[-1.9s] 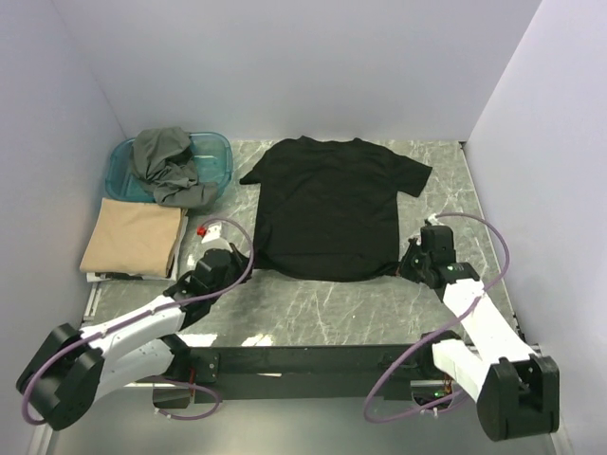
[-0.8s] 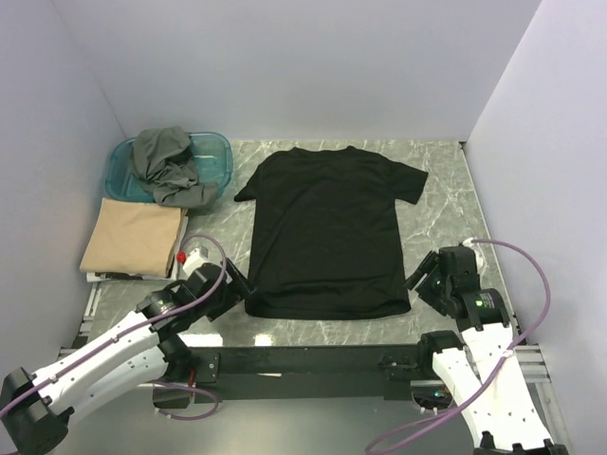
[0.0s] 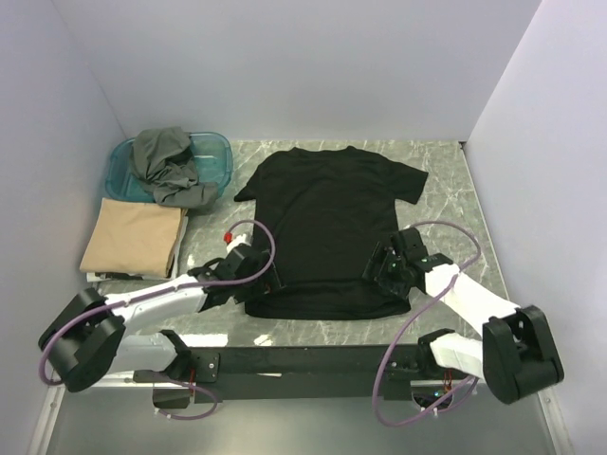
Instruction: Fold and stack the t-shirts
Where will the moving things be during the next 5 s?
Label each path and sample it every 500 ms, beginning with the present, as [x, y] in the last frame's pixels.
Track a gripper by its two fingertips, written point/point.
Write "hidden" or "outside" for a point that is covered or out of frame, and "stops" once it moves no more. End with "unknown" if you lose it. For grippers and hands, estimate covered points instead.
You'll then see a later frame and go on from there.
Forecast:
black t-shirt: [329, 228] [325, 243] [324, 246] [324, 246] [329, 246] [338, 252] [339, 260] [338, 258] [335, 249] [332, 228] [331, 222]
robot's left gripper: [257, 293]/[285, 284] [242, 313]/[270, 300] [242, 289]/[271, 279] [251, 200]/[281, 191] [252, 202]/[279, 195] [267, 266]/[296, 258] [256, 287]/[288, 280] [263, 212]/[293, 206] [266, 196]/[293, 191] [256, 183]/[281, 175] [252, 179]/[278, 171]
robot's right gripper: [360, 279]/[384, 291] [380, 292]/[405, 311] [379, 268]/[405, 285] [363, 273]/[388, 288] [371, 256]/[396, 272] [393, 233]/[417, 247] [395, 207]/[420, 217] [408, 240]/[433, 255] [408, 226]/[432, 239] [397, 178]/[420, 182] [405, 152]/[433, 154]

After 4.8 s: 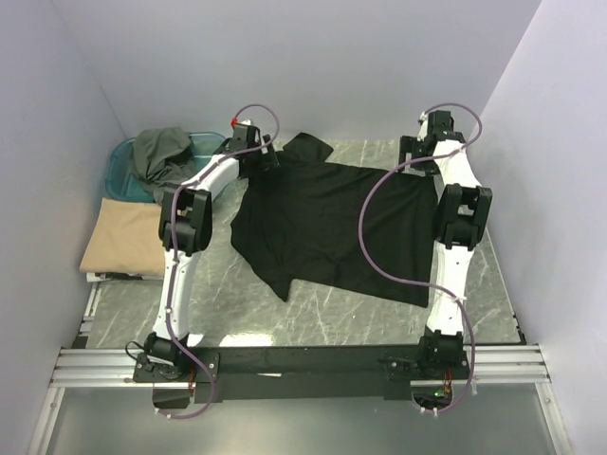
black t-shirt: [331, 222] [331, 222] [331, 222] [333, 222] [339, 220] [343, 217] [343, 217] [343, 217] [342, 218] [335, 222] [332, 224]
robot's left gripper: [254, 175]/[278, 166] [245, 199]/[273, 189] [241, 274]/[261, 264] [260, 269]/[260, 269] [272, 241]/[272, 241] [290, 218]/[296, 218] [269, 221]/[300, 218] [270, 242]/[293, 236] [279, 246]/[279, 245] [256, 279]/[262, 277] [228, 297]/[261, 288]
robot's right gripper: [399, 171]/[424, 173] [375, 164]/[406, 167] [344, 245]/[372, 246] [356, 244]/[386, 246] [359, 249]/[389, 251] [359, 251]/[388, 253] [359, 253]/[388, 255] [357, 252]/[386, 254] [357, 252]/[386, 254] [356, 257]/[385, 259] [356, 258]/[385, 260]

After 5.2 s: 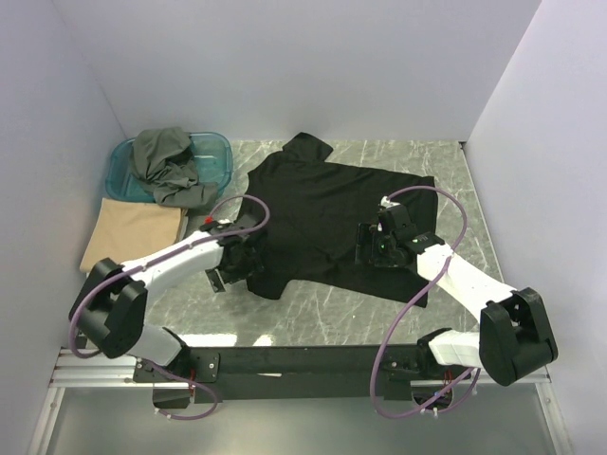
black t-shirt: [332, 224] [332, 224] [324, 226] [323, 226] [323, 226] [319, 229] stops
robot's left gripper: [225, 289]/[252, 276] [246, 275]/[248, 275] [222, 294]/[236, 289] [215, 294]/[246, 281] [216, 313]/[241, 295] [233, 298]/[233, 298] [230, 306]/[230, 306] [231, 304]/[231, 304] [231, 303]/[231, 302] [229, 302]/[229, 302] [237, 285]/[238, 285]
robot's right gripper: [356, 258]/[385, 260] [357, 258]/[386, 260] [357, 260]/[386, 262] [361, 259]/[391, 262] [388, 268]/[415, 286] [395, 276]/[419, 299] [388, 289]/[412, 312] [391, 306]/[411, 325] [402, 313]/[402, 313] [398, 317]/[398, 317] [402, 302]/[402, 302]

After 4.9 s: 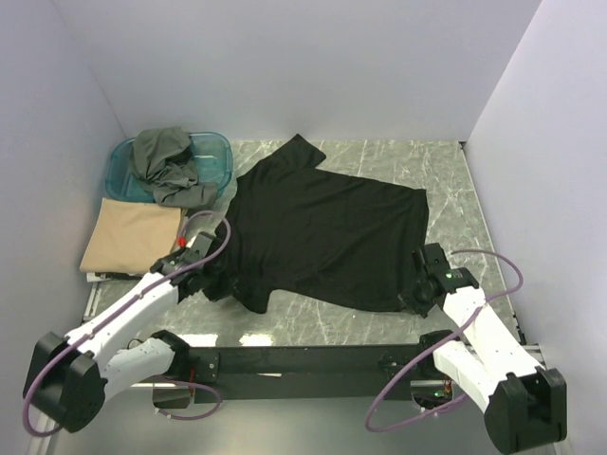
black t-shirt: [317, 231] [319, 224] [319, 218] [320, 214] [320, 213] [320, 213] [320, 213] [319, 215] [317, 227] [314, 253] [314, 255]
robot's left gripper: [235, 290]/[235, 290] [250, 250]/[250, 249] [254, 220]/[255, 220] [266, 198]/[266, 198] [271, 187]/[276, 186] [251, 189]/[279, 180] [249, 214]/[275, 203] [247, 216]/[272, 203] [238, 245]/[262, 229] [228, 278]/[255, 260] [252, 270]/[279, 256]
robot's right gripper: [402, 307]/[402, 307] [402, 277]/[402, 277] [410, 262]/[410, 262] [414, 247]/[414, 247] [413, 245]/[413, 245] [418, 220]/[440, 238] [374, 242]/[398, 254] [374, 232]/[396, 243] [377, 254]/[401, 265] [385, 274]/[409, 286] [385, 265]/[409, 276]

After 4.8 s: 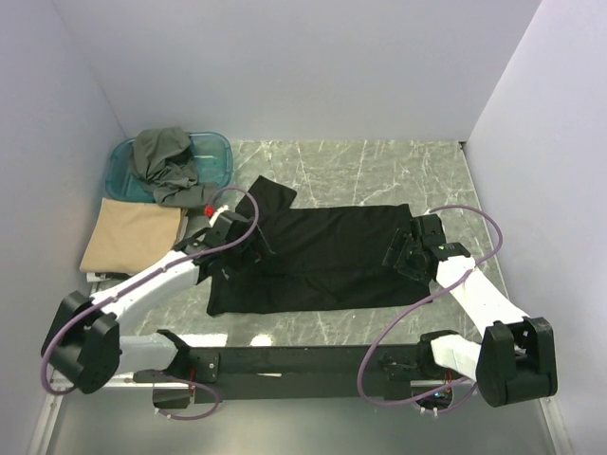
robot's left gripper: [246, 267]/[273, 251] [260, 275]/[288, 262] [280, 236]/[308, 225] [266, 245]/[294, 235] [252, 243]/[280, 232] [243, 204]/[271, 192] [244, 167]/[271, 158] [247, 175]/[267, 171] [253, 178]/[261, 177] [261, 179]/[261, 179] [260, 183]/[260, 183]
robot's right gripper: [385, 265]/[409, 276] [385, 265]/[410, 276] [387, 261]/[412, 272] [382, 251]/[408, 262] [381, 249]/[406, 260] [386, 241]/[413, 253] [393, 221]/[420, 234] [392, 225]/[419, 238] [392, 225]/[419, 238] [394, 224]/[421, 237] [394, 181]/[419, 193]

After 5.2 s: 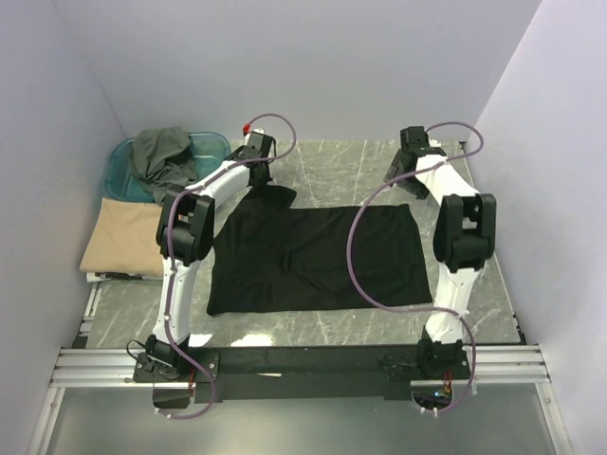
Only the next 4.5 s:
black t-shirt: [314, 255] [314, 255] [314, 255] [314, 256] [316, 258] [319, 265] [319, 268] stops
robot's left gripper: [260, 181]/[260, 181] [258, 186]/[258, 186] [257, 187]/[257, 187] [255, 193]/[255, 193] [259, 215]/[259, 215] [251, 237]/[251, 237] [238, 244]/[238, 244] [234, 251]/[234, 251] [237, 269]/[237, 269] [234, 290]/[241, 287]
robot's right gripper: [394, 186]/[418, 197] [397, 199]/[412, 205] [403, 206]/[409, 208] [407, 211]/[407, 211] [411, 214]/[411, 214] [413, 223]/[413, 223] [417, 226]/[417, 226] [422, 233]/[422, 233] [422, 243]/[422, 243] [415, 253]/[428, 259]

